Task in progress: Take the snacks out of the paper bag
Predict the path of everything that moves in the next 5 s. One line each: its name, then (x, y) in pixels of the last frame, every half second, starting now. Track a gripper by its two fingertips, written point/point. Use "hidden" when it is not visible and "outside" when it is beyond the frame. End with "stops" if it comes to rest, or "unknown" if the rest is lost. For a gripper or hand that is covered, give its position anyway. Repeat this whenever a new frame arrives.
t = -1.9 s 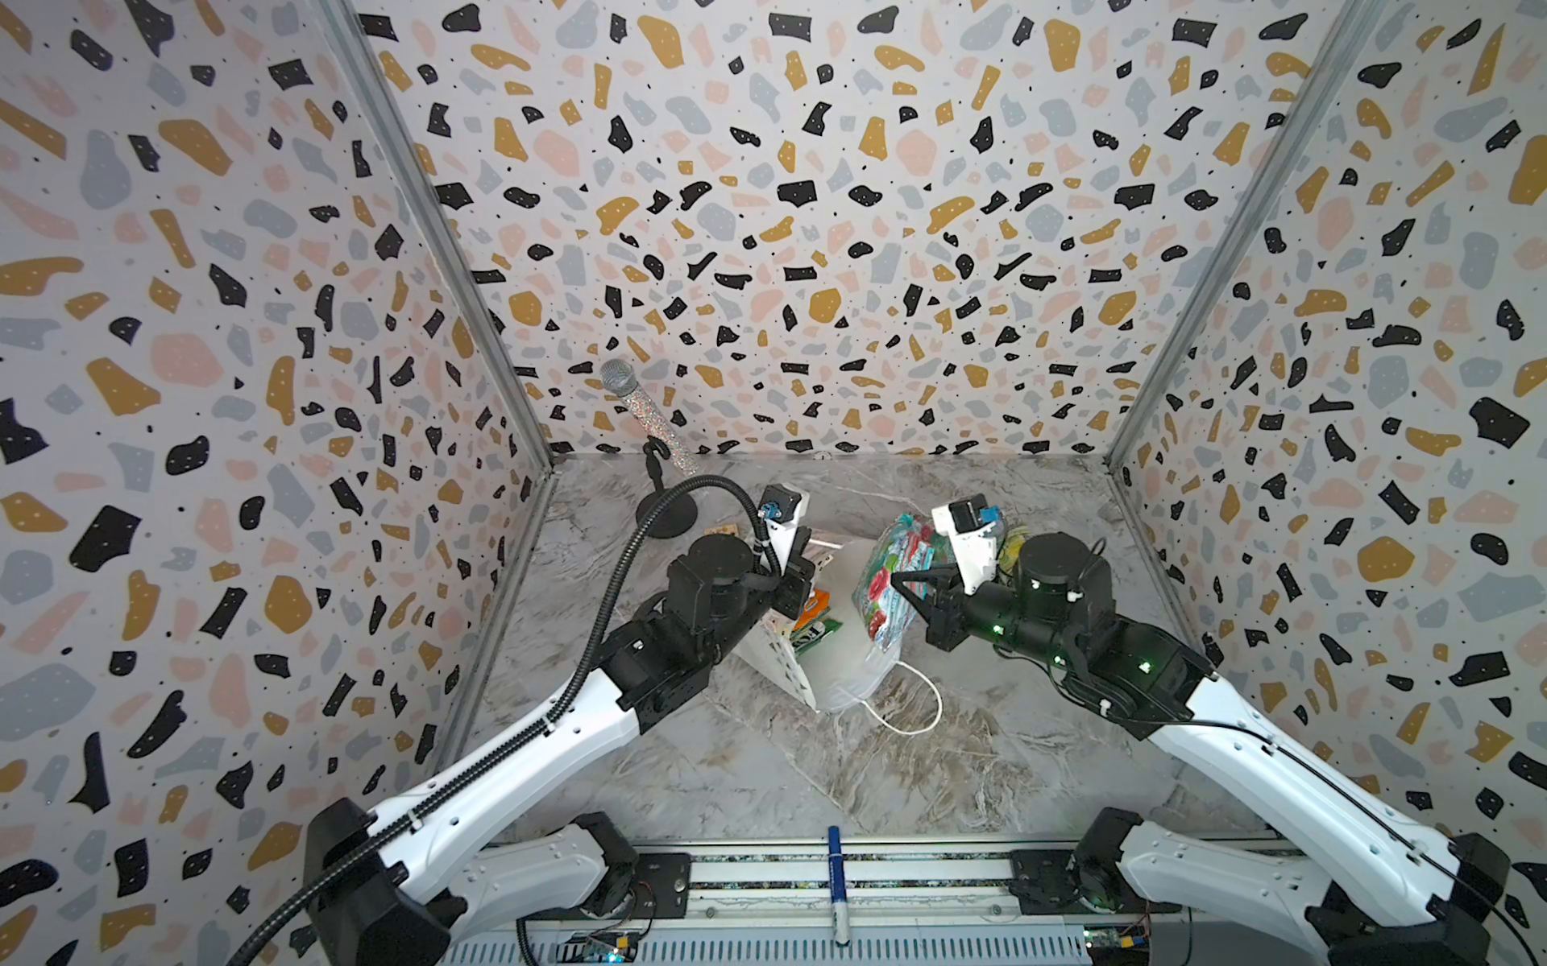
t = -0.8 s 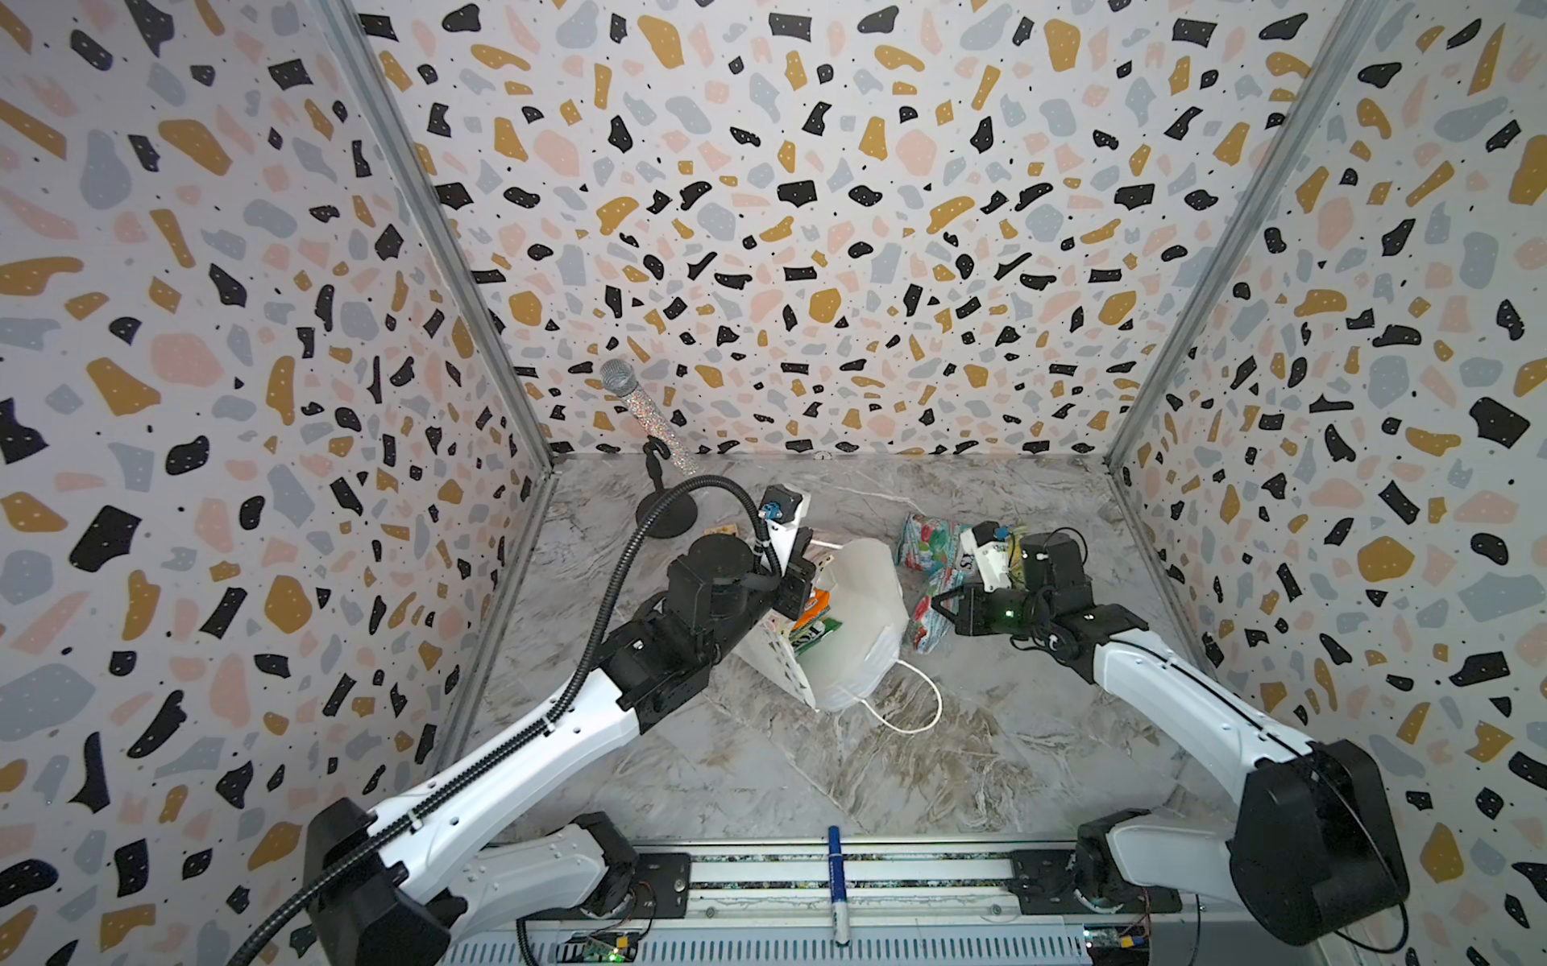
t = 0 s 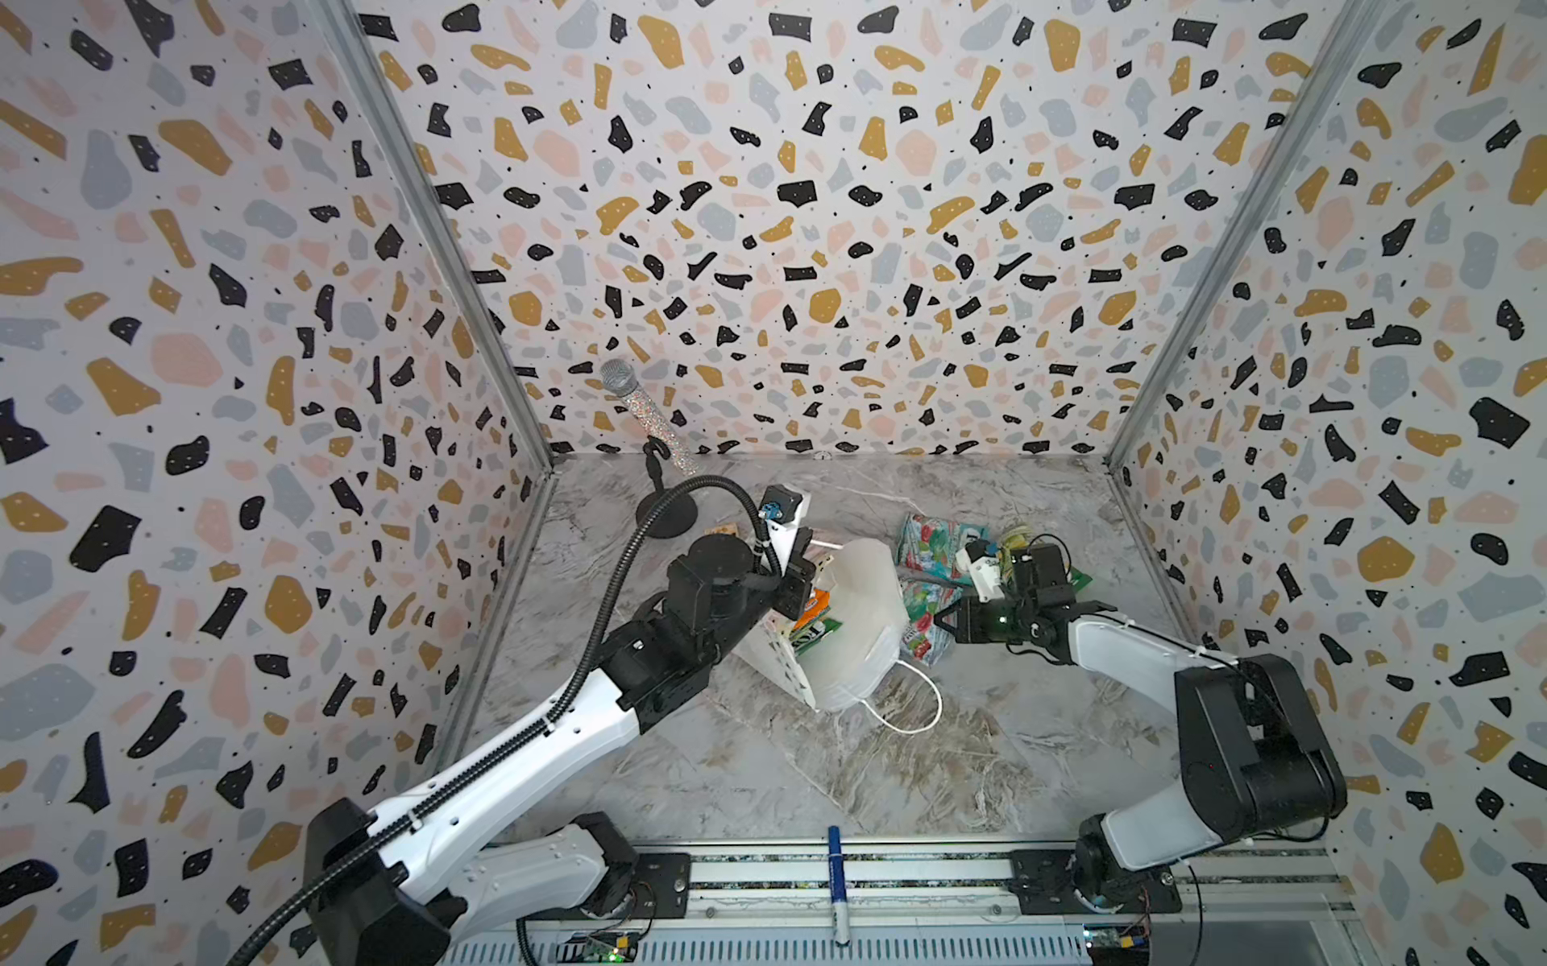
robot's right gripper: (937, 616)/(938, 616) (944, 623)/(949, 623) (947, 607)/(974, 608) (936, 590)/(960, 587) (860, 637)/(876, 625) (808, 641)/(827, 634) (795, 619)/(811, 618) (792, 612)/(812, 614) (794, 608)/(818, 611) stops

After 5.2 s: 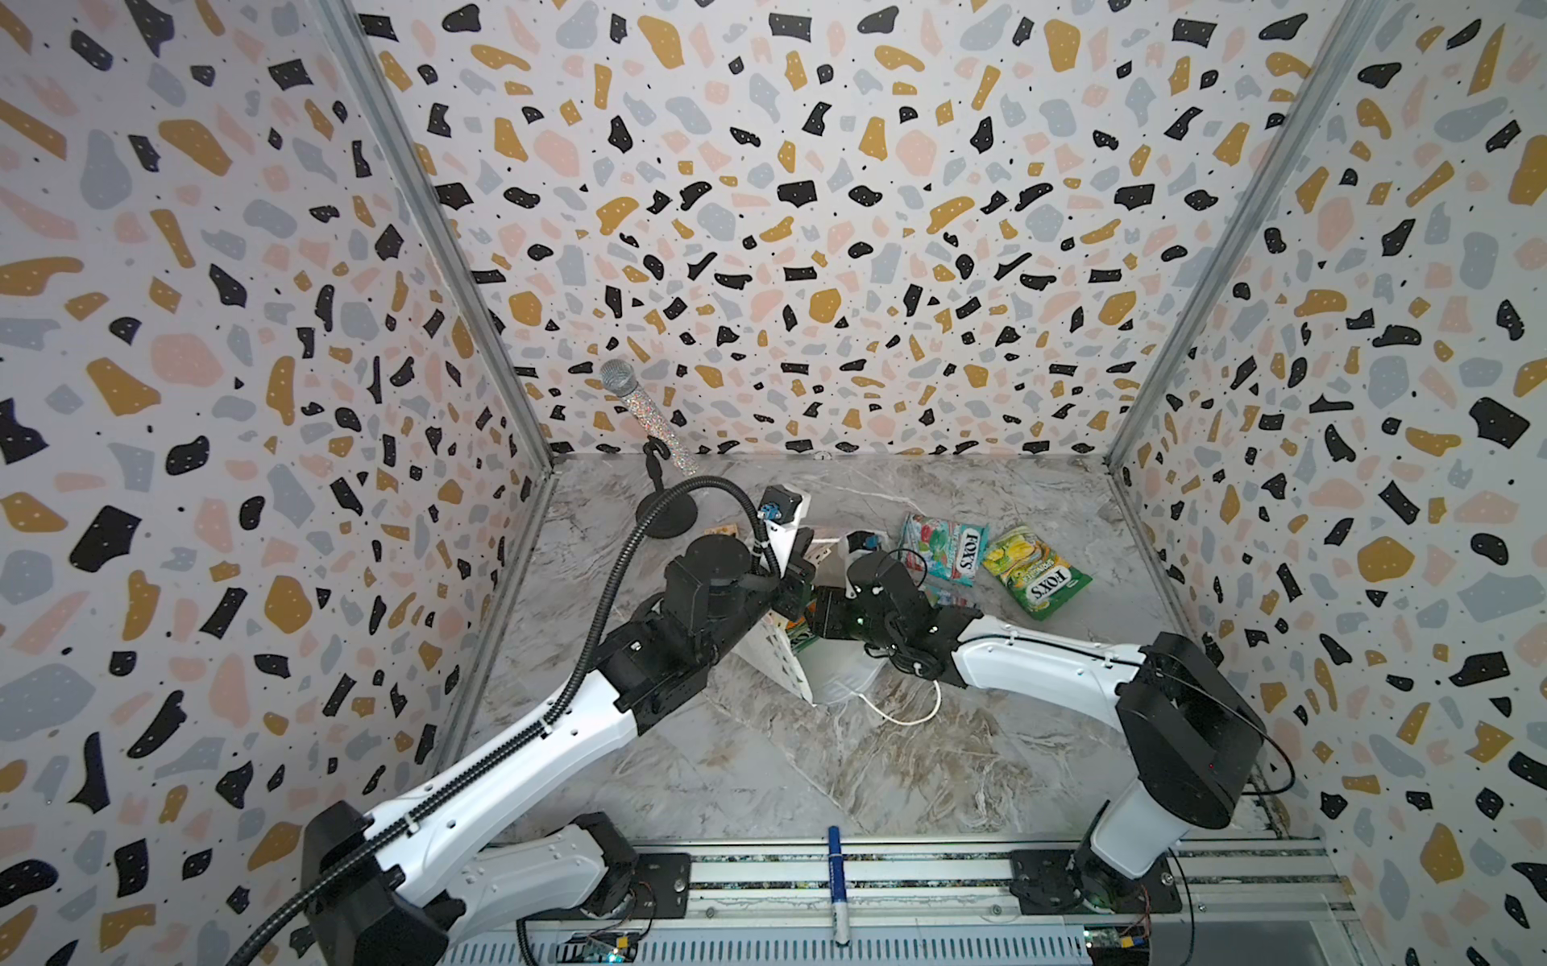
orange candy packet: (800, 601) (798, 598) (798, 597) (798, 597) hidden hidden (815, 604) (841, 598) (891, 587) (932, 589) (967, 602)
robot's right gripper: (801, 597)/(825, 600) (796, 596)/(816, 599) (795, 595)/(820, 598) (799, 589)/(820, 591) (794, 590)/(812, 592) (784, 591)/(793, 593) (800, 590)/(801, 590) (836, 588)/(836, 587) (898, 581)/(899, 581) (999, 545)/(999, 545) (1033, 596)/(1034, 596)

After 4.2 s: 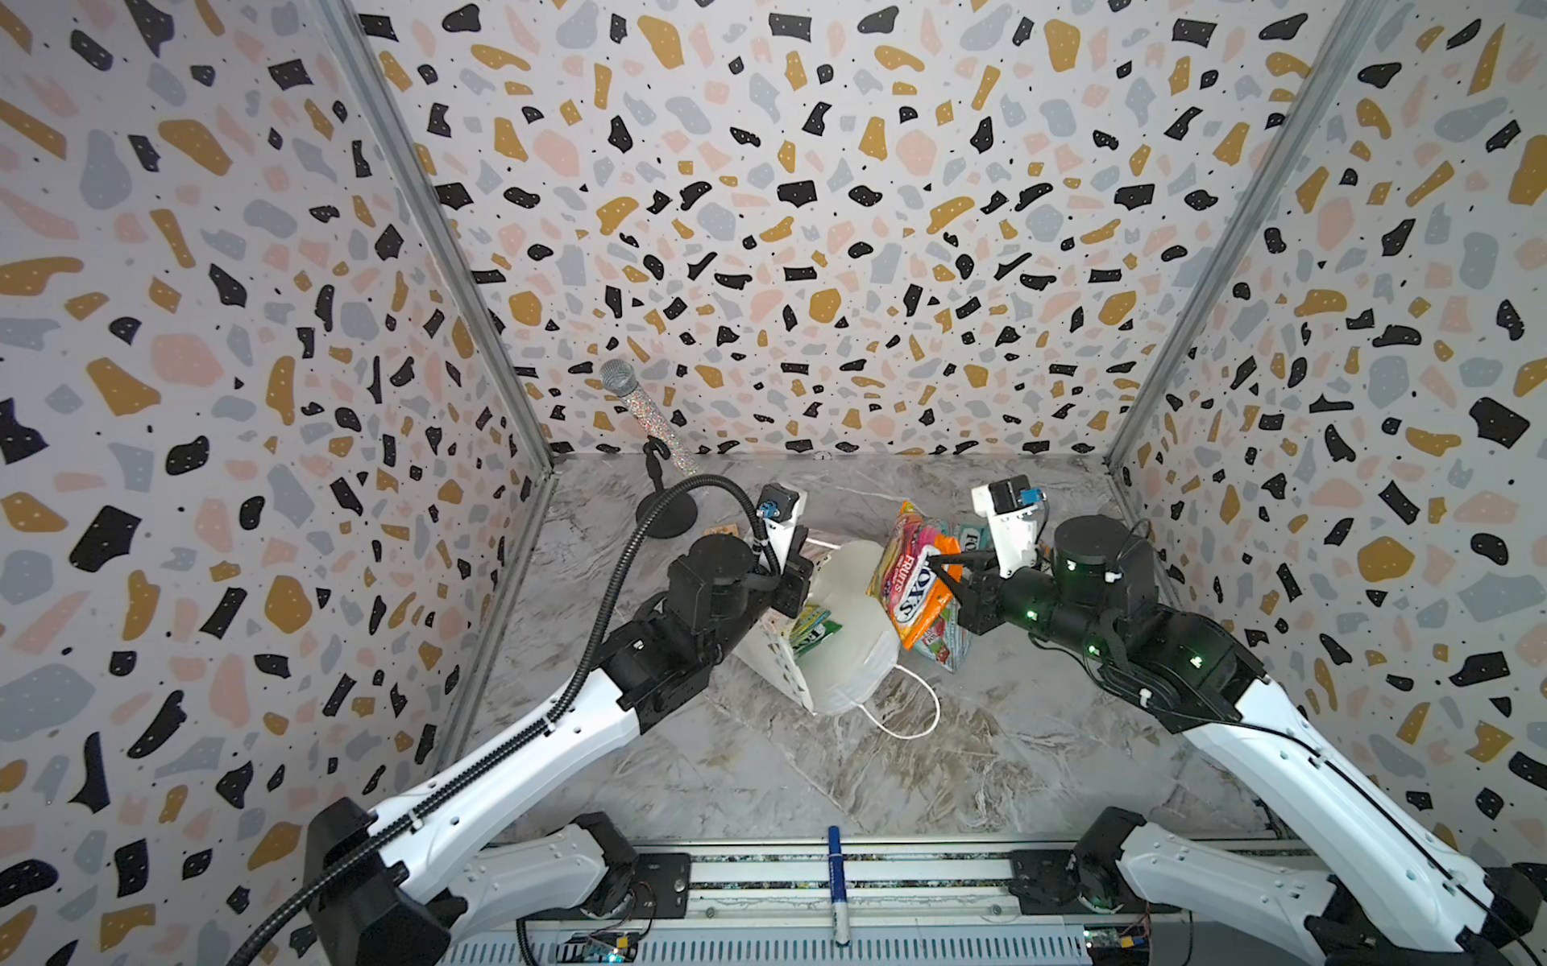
orange candy packet: (914, 582) (948, 595) (983, 608) (1013, 624) (1029, 650) (1043, 672) stops
robot's right gripper: (932, 560)/(933, 559) (1036, 564)/(1037, 564) (1018, 610)/(1018, 610) (1018, 611)/(1022, 612) (1028, 612)/(1062, 622) (1055, 596)/(1096, 611) (954, 600)/(983, 598) (864, 646)/(881, 634) (809, 648)/(829, 640) (799, 628)/(824, 627) (796, 618)/(821, 620)

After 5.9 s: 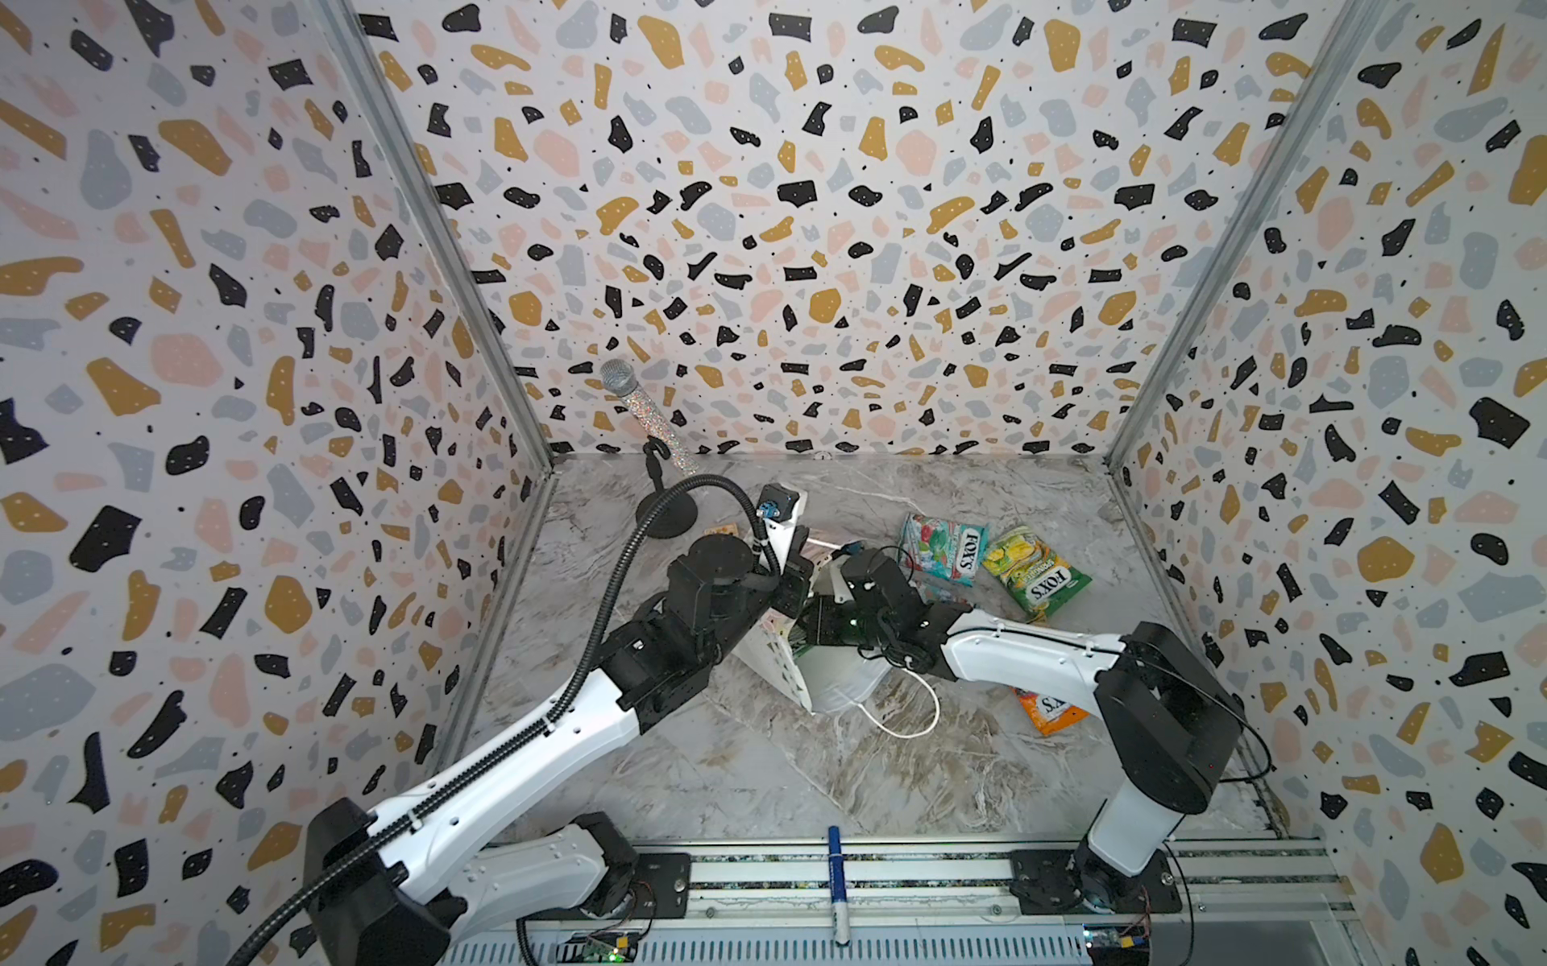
yellow-green candy packet: (805, 618) (817, 613) (836, 604) (890, 582) (979, 568) (972, 625) (960, 676) (945, 712) (939, 732) (951, 741) (972, 770)
robot's right gripper: (794, 615)/(794, 615) (814, 604)/(814, 604) (847, 603)/(848, 603) (901, 573)/(901, 572) (988, 560)/(988, 560) (984, 615)/(984, 615) (963, 668)/(964, 668) (947, 699)/(948, 699) (955, 707)/(971, 709) (976, 691)/(1005, 695) (961, 678)/(990, 681)

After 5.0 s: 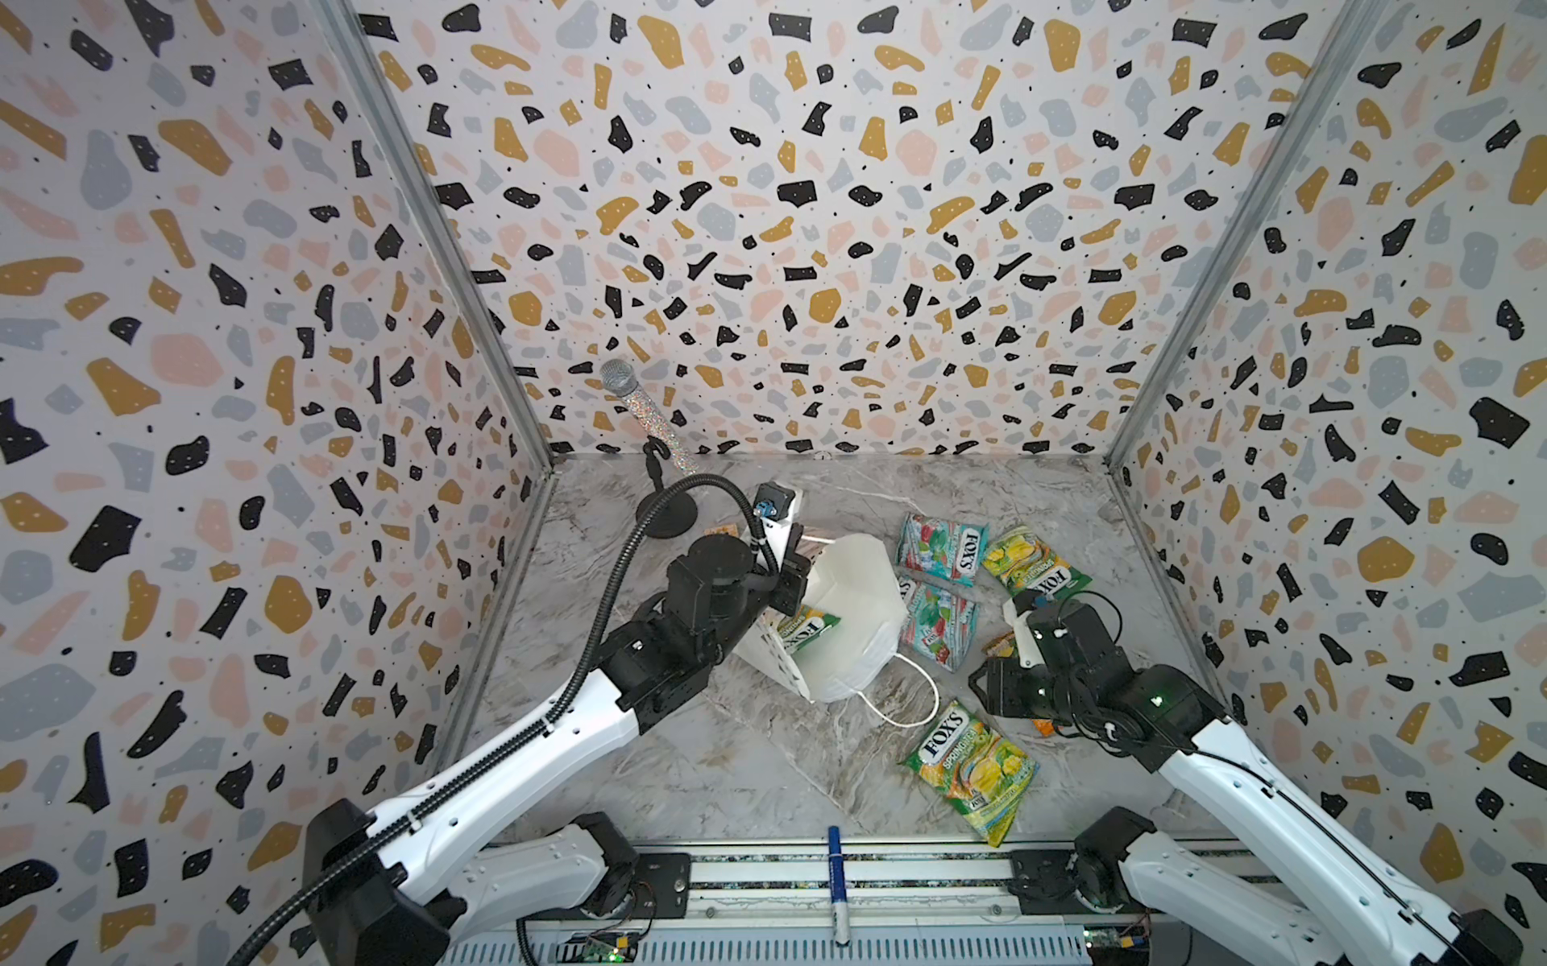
yellow-green candy packet: (805, 628) (805, 628) (805, 628) (805, 628) hidden hidden hidden (798, 611) (803, 608) (821, 594) (871, 556)
robot's right gripper: (966, 679)/(996, 682) (885, 676)/(904, 672) (810, 666)/(830, 660) (786, 656)/(816, 652) (800, 644)/(835, 644) (795, 624)/(826, 629) (791, 616)/(803, 620) (797, 602)/(798, 602) (804, 591)/(805, 591) (824, 580)/(824, 580) (874, 549)/(875, 549)

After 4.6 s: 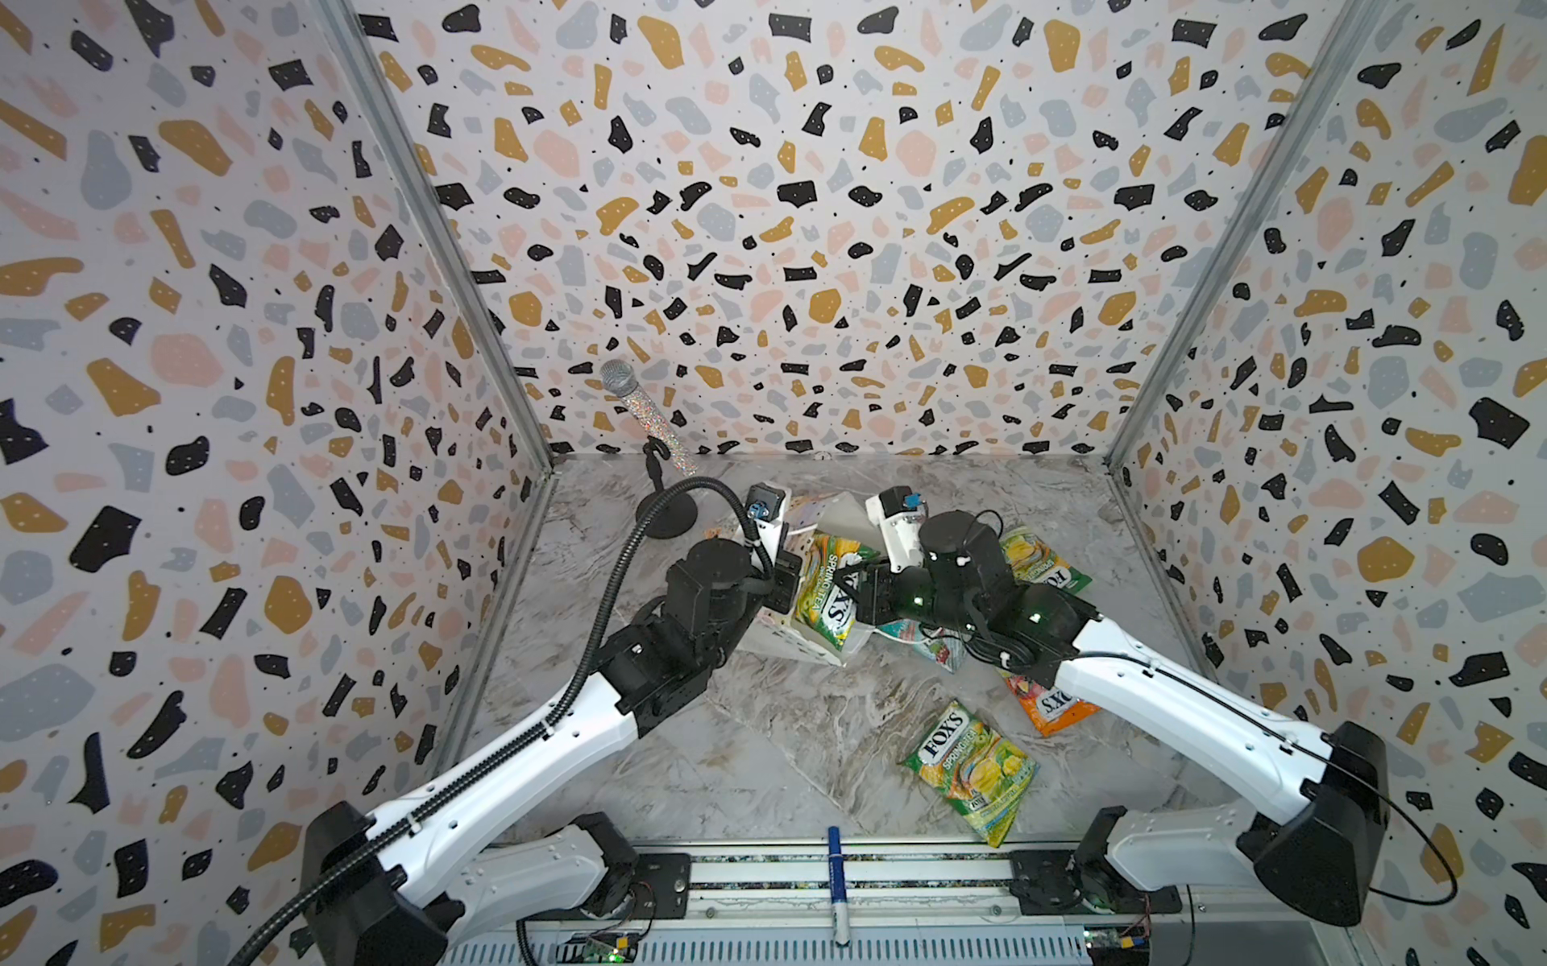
yellow-green candy packet: (827, 589) (887, 543) (971, 557) (973, 611) (926, 654) (885, 682) (869, 694) (872, 696) (878, 696) stops
robot's right gripper: (833, 574)/(833, 574) (906, 538)/(907, 538) (1007, 536)/(1007, 536) (978, 603)/(979, 603) (934, 651)/(935, 651) (893, 667)/(893, 667) (888, 676)/(889, 676) (885, 675)/(906, 676) (904, 666)/(934, 666) (952, 641)/(985, 647) (928, 619)/(950, 622)

